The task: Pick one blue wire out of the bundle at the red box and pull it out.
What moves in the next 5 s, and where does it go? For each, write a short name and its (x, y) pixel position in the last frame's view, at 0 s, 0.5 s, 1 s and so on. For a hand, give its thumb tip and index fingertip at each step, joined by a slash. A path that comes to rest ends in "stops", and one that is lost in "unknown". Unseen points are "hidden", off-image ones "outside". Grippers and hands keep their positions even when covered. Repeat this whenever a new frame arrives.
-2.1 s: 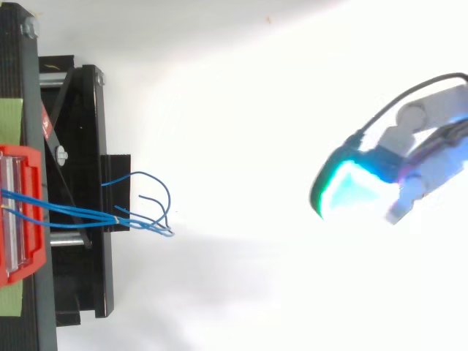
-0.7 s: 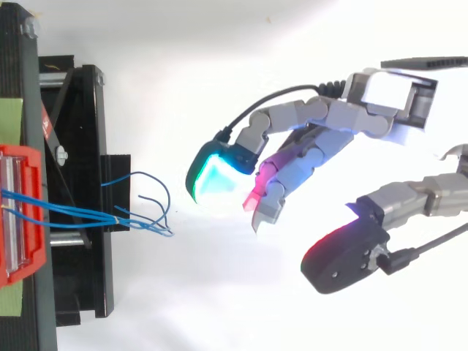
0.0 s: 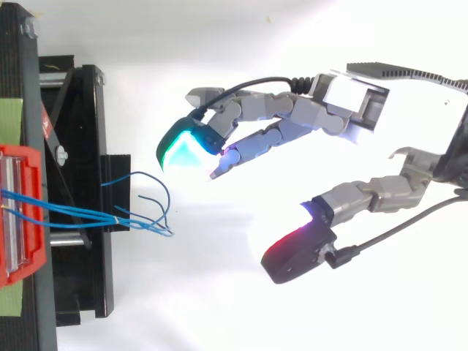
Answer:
blue wire bundle: (97, 210) (97, 210) (97, 210) (97, 210) (98, 213) (102, 218) (104, 217) (105, 208) (105, 202) (105, 209) (106, 210)
robot hand: (254, 255)/(170, 178) (227, 233)/(162, 169) (187, 242)/(132, 180) (155, 278)/(102, 214) (140, 296)/(91, 234) (137, 300)/(93, 244) (136, 297)/(96, 245) (133, 280)/(97, 233) (130, 262)/(97, 226) (119, 253)/(89, 235) (119, 249)/(95, 240)

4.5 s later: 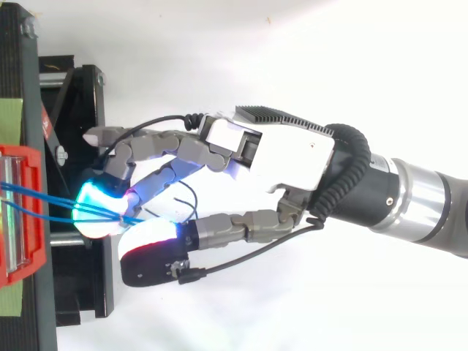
blue wire bundle: (105, 209) (106, 210) (107, 212) (110, 215) (116, 216) (121, 211) (126, 208) (135, 204) (138, 201) (139, 197) (139, 196)
robot hand: (119, 253)/(89, 235) (119, 249)/(95, 240) (119, 245)/(102, 245) (119, 245)/(104, 251) (124, 246)/(110, 252) (133, 241)/(123, 246) (139, 239)/(131, 242) (156, 243)/(149, 234) (153, 246)/(153, 231) (150, 227)/(153, 228) (158, 243)/(154, 227)

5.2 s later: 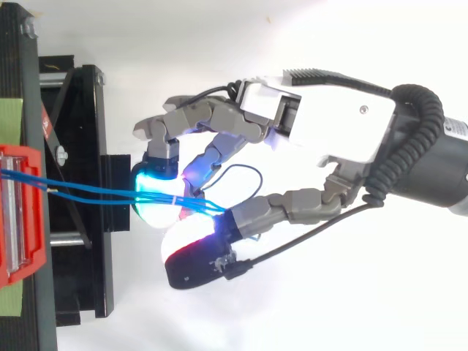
robot hand: (162, 254)/(155, 226) (158, 240)/(154, 224) (153, 227)/(152, 223) (150, 218)/(148, 222) (158, 241)/(152, 226) (154, 243)/(153, 229) (151, 232)/(154, 230) (153, 242)/(151, 232) (152, 245)/(150, 231) (150, 238)/(151, 232) (148, 229)/(152, 233)

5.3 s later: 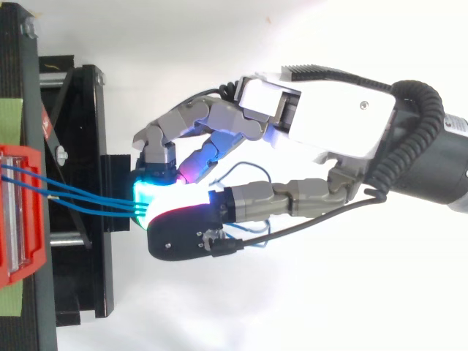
blue wire bundle: (141, 205) (141, 208) (140, 211) (138, 212) (139, 212) (141, 213) (148, 206) (151, 204) (151, 203) (151, 202) (150, 199)
robot hand: (147, 223)/(152, 233) (148, 233)/(151, 236) (149, 243)/(150, 239) (150, 248)/(149, 241) (154, 257)/(152, 243) (160, 269)/(157, 243) (157, 242)/(168, 235) (160, 236)/(173, 233) (161, 236)/(172, 233) (162, 240)/(171, 231) (176, 253)/(172, 229)

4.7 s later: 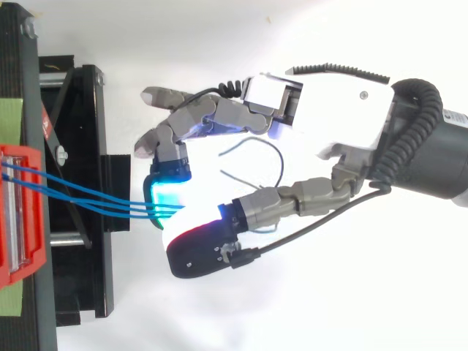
blue wire bundle: (151, 200) (150, 198) (145, 198) (148, 195) (150, 194) (147, 196) (143, 199) stops
robot hand: (163, 242)/(171, 230) (184, 261)/(173, 228) (166, 213)/(167, 225) (164, 215)/(171, 223) (164, 218)/(173, 220) (168, 226)/(172, 218) (172, 233)/(171, 216) (175, 239)/(170, 214) (175, 241)/(168, 215) (175, 242)/(167, 215) (173, 241)/(167, 219)

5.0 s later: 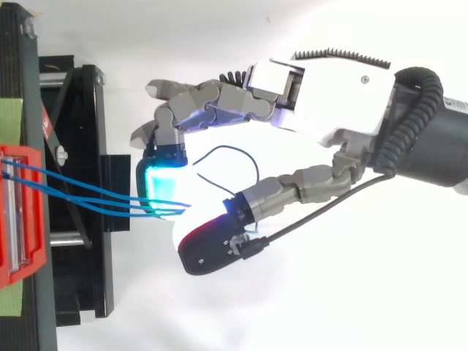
blue wire bundle: (142, 199) (141, 209) (141, 211) (141, 209) (140, 209) (139, 208) (139, 211) (139, 213) stops
robot hand: (173, 241)/(167, 219) (177, 255)/(169, 229) (173, 249)/(168, 231) (174, 252)/(170, 231) (175, 254)/(170, 231) (176, 255)/(170, 231) (169, 234)/(168, 231) (166, 229)/(169, 232) (168, 236)/(170, 232) (168, 238)/(171, 232) (168, 240)/(173, 233)

